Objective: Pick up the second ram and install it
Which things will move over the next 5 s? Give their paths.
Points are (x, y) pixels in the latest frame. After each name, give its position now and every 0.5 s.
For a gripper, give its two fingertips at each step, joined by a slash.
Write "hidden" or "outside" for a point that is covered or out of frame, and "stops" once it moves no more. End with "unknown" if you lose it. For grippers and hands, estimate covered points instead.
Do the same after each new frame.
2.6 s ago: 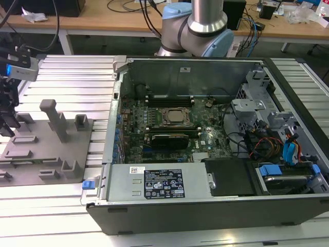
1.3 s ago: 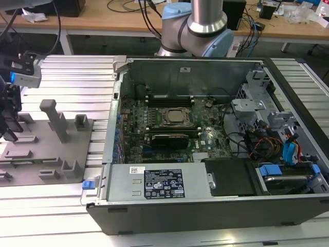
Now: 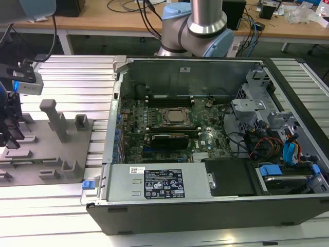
gripper: (15, 146)/(11, 154) (17, 148)/(13, 156) (18, 150)/(14, 158) (19, 152)/(15, 159) (21, 155)/(17, 163) (23, 158)/(19, 165) (24, 159)/(20, 167) (25, 160)/(22, 168) (27, 162)/(23, 170) (28, 164)/(25, 172) (29, 164)/(25, 171)

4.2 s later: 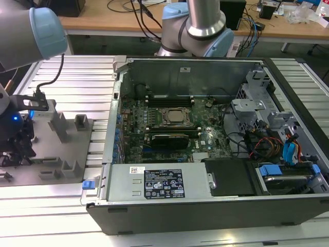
gripper: (27, 163)/(24, 170) (29, 164)/(25, 172) (27, 164)/(24, 171) (26, 164)/(24, 171) (25, 167)/(25, 169) (25, 167)/(25, 169) (25, 167)/(25, 169) (25, 167)/(25, 168) (24, 166)/(24, 167) (23, 164)/(22, 166) (21, 163)/(21, 164)

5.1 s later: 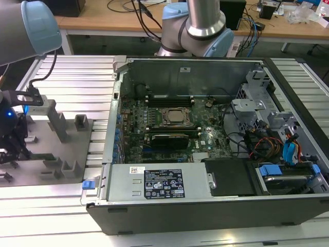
green RAM stick: (24, 157) (23, 155) (21, 154) (20, 152) (18, 149) (16, 147) (14, 144) (11, 140) (8, 138) (6, 134) (3, 131)
gripper: (21, 163)/(21, 164) (19, 161)/(19, 162) (18, 159)/(17, 161) (16, 158)/(16, 159) (15, 156)/(14, 157) (11, 152)/(11, 154) (9, 150)/(9, 151) (7, 148)/(6, 149) (3, 143)/(2, 145) outside outside

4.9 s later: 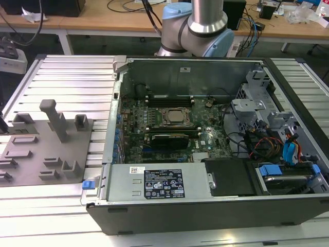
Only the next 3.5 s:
green RAM stick: (4, 131) (1, 128) (0, 125) (0, 122) (0, 119) (0, 116) (0, 112) (0, 108)

